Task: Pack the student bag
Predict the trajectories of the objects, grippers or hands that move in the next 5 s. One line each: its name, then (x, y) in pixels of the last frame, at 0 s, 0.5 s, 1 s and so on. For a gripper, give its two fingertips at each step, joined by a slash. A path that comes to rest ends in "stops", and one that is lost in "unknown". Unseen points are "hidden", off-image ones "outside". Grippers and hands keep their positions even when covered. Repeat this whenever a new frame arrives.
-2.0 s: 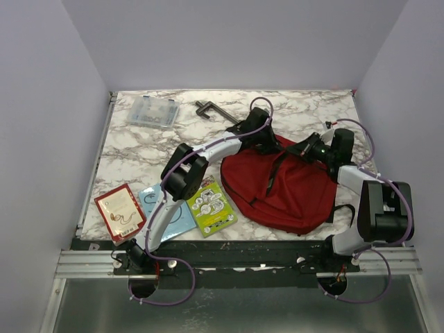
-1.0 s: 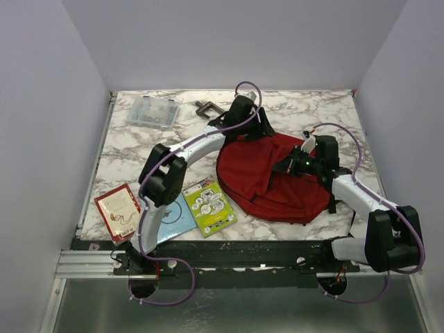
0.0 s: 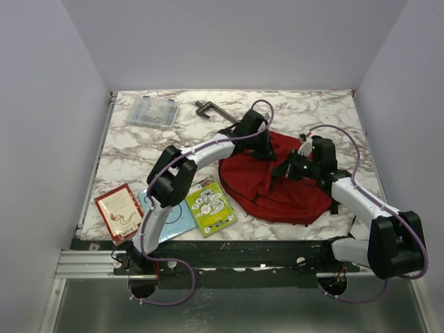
red backpack: (275, 178) (271, 172) (270, 170) (271, 168) (272, 167) (272, 167) (273, 164) (275, 161) stops
robot's left gripper: (275, 158)/(275, 158) (271, 151)/(271, 151) (262, 144)/(273, 143) (233, 157)/(247, 157) (217, 171)/(235, 169) (216, 159)/(233, 151) (227, 175)/(239, 171) (238, 181)/(252, 180) (230, 192)/(245, 191) (230, 193)/(244, 193) (240, 189)/(254, 193)
robot's right gripper: (271, 173)/(271, 173) (270, 187)/(270, 187) (269, 176)/(278, 179) (258, 177)/(275, 178) (265, 177)/(282, 179) (273, 185)/(292, 191) (289, 177)/(303, 187) (287, 164)/(302, 171) (277, 193)/(279, 194) (281, 178)/(281, 178) (267, 183)/(268, 183)

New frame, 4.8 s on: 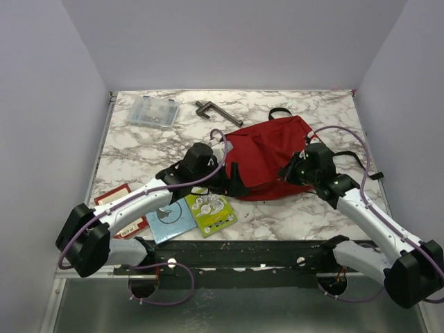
red backpack: (275, 160) (275, 161) (275, 161) (275, 161) (275, 161) (275, 161) (275, 161) (277, 160) (287, 158) (294, 155) (295, 154)
robot's left gripper: (235, 190)/(248, 193) (249, 182)/(262, 186) (262, 181)/(275, 183) (260, 186)/(270, 186) (266, 190)/(271, 191) (263, 195)/(272, 196) (263, 191)/(270, 191) (267, 191)/(270, 192) (260, 183)/(260, 183) (247, 170)/(247, 170) (260, 176)/(260, 176)
robot's right gripper: (278, 174)/(278, 174) (271, 182)/(285, 188) (282, 195)/(294, 209) (281, 194)/(290, 207) (281, 193)/(290, 206) (281, 193)/(290, 206) (281, 194)/(290, 207) (280, 193)/(289, 206) (294, 198)/(294, 198) (313, 178)/(318, 185) (273, 179)/(285, 190)

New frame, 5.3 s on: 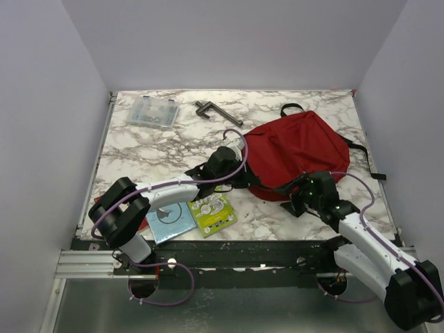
red backpack: (296, 155) (294, 152) (296, 145) (296, 145) (295, 145) (295, 145) (291, 147) (289, 150) (289, 153) stops
robot's left gripper: (260, 182)/(260, 182) (240, 176)/(240, 176) (257, 172)/(263, 172) (255, 168)/(269, 178) (260, 175)/(269, 185) (253, 175)/(253, 175) (260, 183)/(260, 183) (276, 196)/(276, 196) (277, 197)/(277, 197) (277, 197)/(277, 197) (279, 201)/(279, 201)
robot's right gripper: (275, 189)/(281, 203) (294, 183)/(294, 183) (295, 175)/(295, 175) (293, 176)/(293, 176) (292, 177)/(292, 177) (295, 177)/(295, 177) (295, 163)/(301, 166) (290, 169)/(305, 176) (287, 179)/(297, 191) (285, 189)/(292, 202) (284, 185)/(292, 198)

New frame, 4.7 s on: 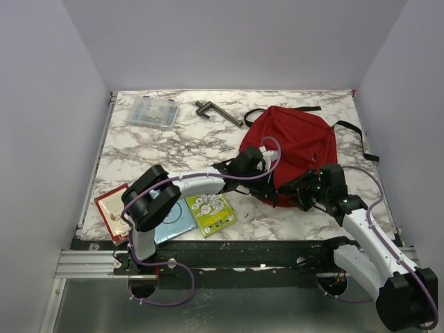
red backpack: (289, 155) (289, 156) (289, 156) (289, 157) (291, 157) (290, 163) (289, 165) (288, 166) (290, 173) (291, 176) (295, 179)
robot's left gripper: (279, 200)/(279, 200) (278, 201)/(278, 201) (278, 201)/(278, 201) (278, 202)/(278, 202) (260, 194)/(260, 194) (243, 161)/(243, 161) (243, 157)/(243, 157) (248, 156)/(248, 156) (252, 181)/(252, 181) (258, 192)/(258, 192) (266, 200)/(266, 200)
robot's right gripper: (283, 184)/(289, 197) (285, 184)/(293, 197) (284, 179)/(291, 191) (280, 185)/(284, 195) (284, 183)/(284, 183) (288, 174)/(288, 174) (291, 154)/(291, 154) (294, 142)/(294, 142) (297, 149)/(299, 150) (285, 175)/(295, 190) (279, 177)/(285, 193)

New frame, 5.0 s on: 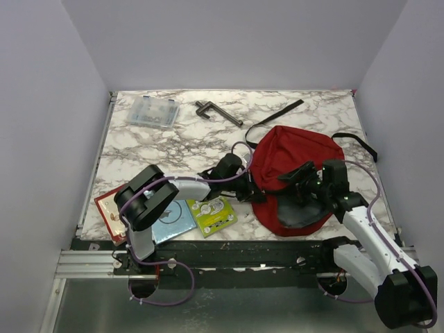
robot's left gripper: (266, 200)/(266, 200) (261, 180)/(261, 180) (260, 168)/(260, 168) (259, 186)/(259, 186) (250, 202)/(258, 204) (223, 186)/(235, 186) (237, 193)/(245, 190) (246, 198)/(254, 196) (247, 205)/(249, 205) stops
robot's right gripper: (278, 178)/(285, 193) (285, 171)/(285, 171) (291, 158)/(291, 158) (272, 167)/(273, 167) (268, 190)/(282, 195) (252, 204)/(266, 210) (254, 204)/(264, 212) (255, 207)/(257, 208) (254, 208)/(254, 208) (251, 203)/(254, 204) (253, 198)/(253, 198)

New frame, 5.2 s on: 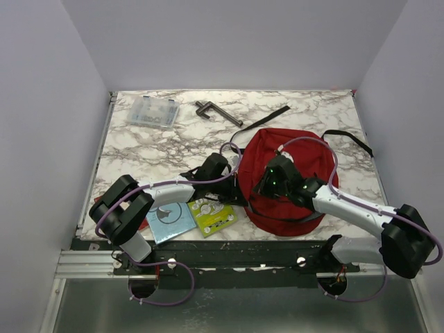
red backpack: (289, 181) (289, 181) (289, 181) (289, 181) (289, 181) (288, 179) (287, 172) (287, 167) stops
robot's left gripper: (247, 204)/(247, 204) (247, 204)/(247, 204) (247, 204)/(247, 204) (248, 204)/(248, 204) (247, 204)/(247, 204) (246, 200)/(246, 200) (243, 168)/(243, 168) (231, 171)/(240, 168) (194, 201)/(207, 198) (191, 211)/(204, 206) (194, 209)/(206, 205)
robot's right gripper: (255, 189)/(255, 189) (253, 182)/(255, 182) (253, 193)/(261, 196) (248, 195)/(250, 196) (258, 184)/(258, 184) (256, 168)/(257, 169) (261, 181)/(280, 178) (254, 186)/(275, 177) (213, 201)/(229, 200) (216, 208)/(232, 208) (221, 211)/(231, 212)

